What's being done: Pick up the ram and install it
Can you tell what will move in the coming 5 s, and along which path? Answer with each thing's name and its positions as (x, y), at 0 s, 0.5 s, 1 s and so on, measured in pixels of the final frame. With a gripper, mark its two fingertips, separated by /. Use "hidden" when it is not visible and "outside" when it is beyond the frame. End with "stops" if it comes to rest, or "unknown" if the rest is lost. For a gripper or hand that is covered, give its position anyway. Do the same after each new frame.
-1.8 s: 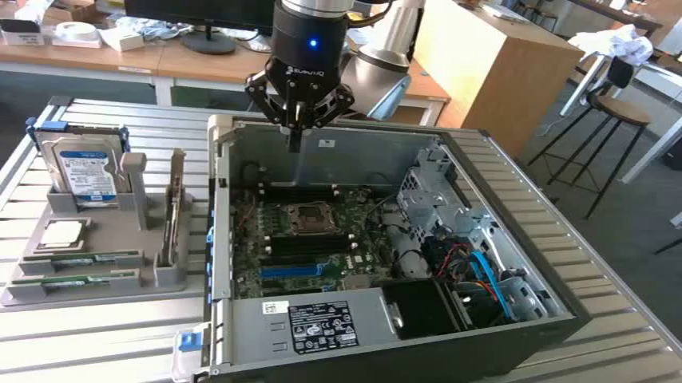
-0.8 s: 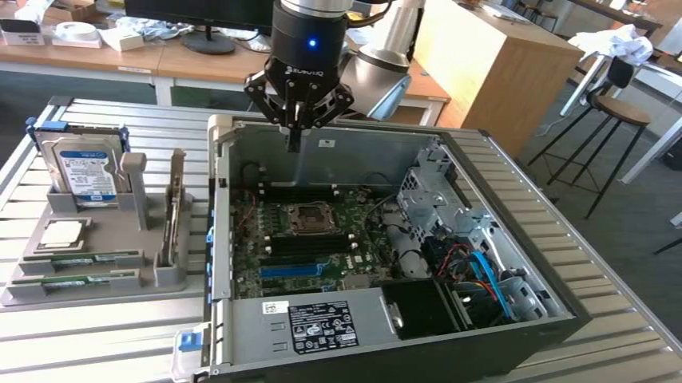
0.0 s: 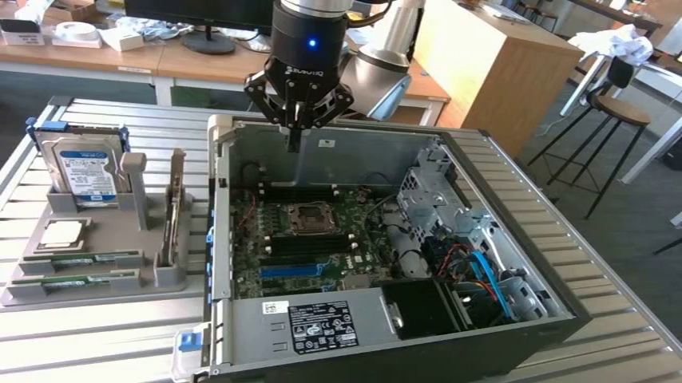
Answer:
gripper: (292, 149)/(292, 149) (290, 149)/(290, 149) (286, 148)/(286, 148) (281, 148)/(281, 148) (275, 148)/(275, 148) (269, 148)/(269, 148) (262, 147)/(261, 147) (256, 147)/(256, 147) (246, 147)/(246, 147) (235, 147)/(235, 147) (224, 146)/(223, 146)

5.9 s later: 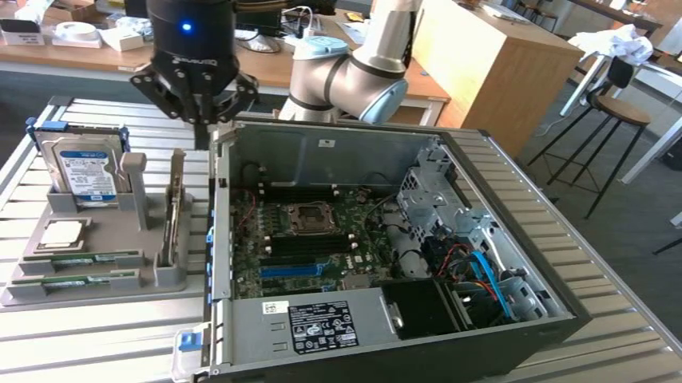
gripper: (201, 146)/(201, 146) (190, 145)/(189, 145) (178, 145)/(178, 145) (170, 145)/(170, 145) (162, 145)/(161, 145) (155, 145)/(155, 145) (147, 145)/(147, 145) (139, 144)/(139, 144) (128, 144)/(128, 144) (116, 144)/(116, 144) (103, 144)/(103, 144)

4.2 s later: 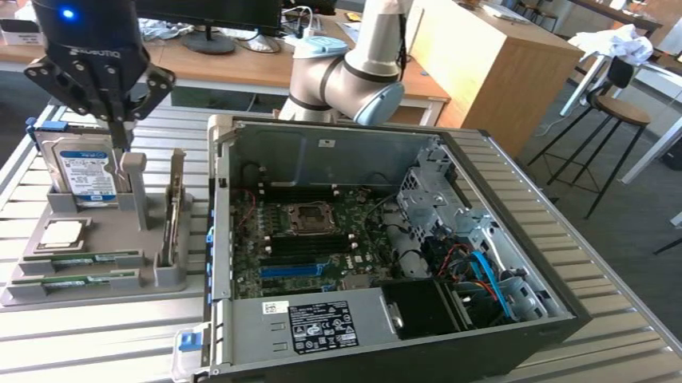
gripper: (124, 144)/(124, 144) (111, 144)/(111, 144) (98, 145)/(97, 145) (84, 145)/(84, 145) (71, 145)/(71, 145) (61, 145)/(61, 145) (51, 145)/(51, 145) (45, 145)/(45, 145) stops

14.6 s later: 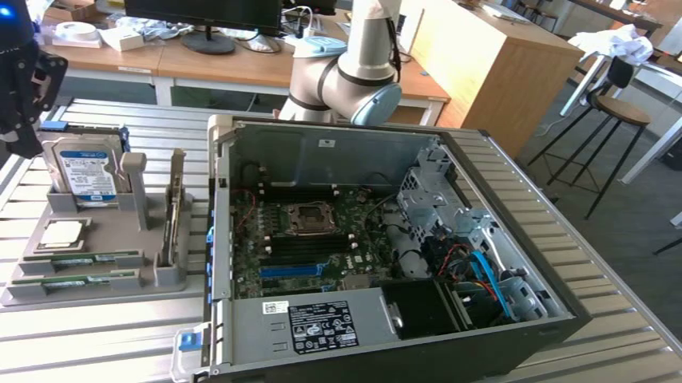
gripper: (31, 154)/(31, 154) (31, 154)/(30, 154) (30, 155)/(30, 155) (29, 155)/(29, 155) (29, 156)/(28, 156) (28, 157)/(28, 157) (28, 157)/(28, 157) (29, 157)/(29, 157) (35, 157)/(35, 157) (42, 158)/(42, 158) (48, 158)/(48, 158)

